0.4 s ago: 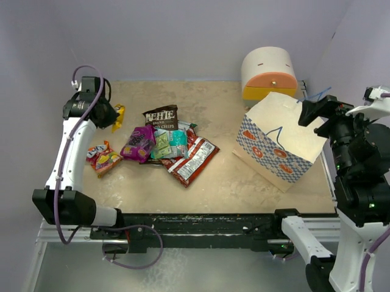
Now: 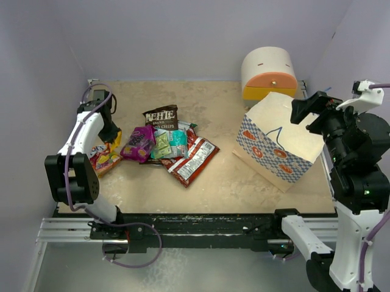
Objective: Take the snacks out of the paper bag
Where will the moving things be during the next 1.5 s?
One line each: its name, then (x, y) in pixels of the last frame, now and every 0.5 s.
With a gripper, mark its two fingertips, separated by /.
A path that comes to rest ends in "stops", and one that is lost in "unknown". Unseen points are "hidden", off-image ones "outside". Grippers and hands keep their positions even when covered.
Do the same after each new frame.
small yellow snack packet: (114, 139) (117, 147) stops
robot's left gripper: (111, 142)/(111, 142) (112, 148)/(123, 140) (148, 112)/(165, 106) (73, 90)/(99, 92)
robot's right gripper: (295, 98)/(323, 105) (295, 98)/(323, 105) (296, 85)/(324, 89) (311, 108)/(341, 115)

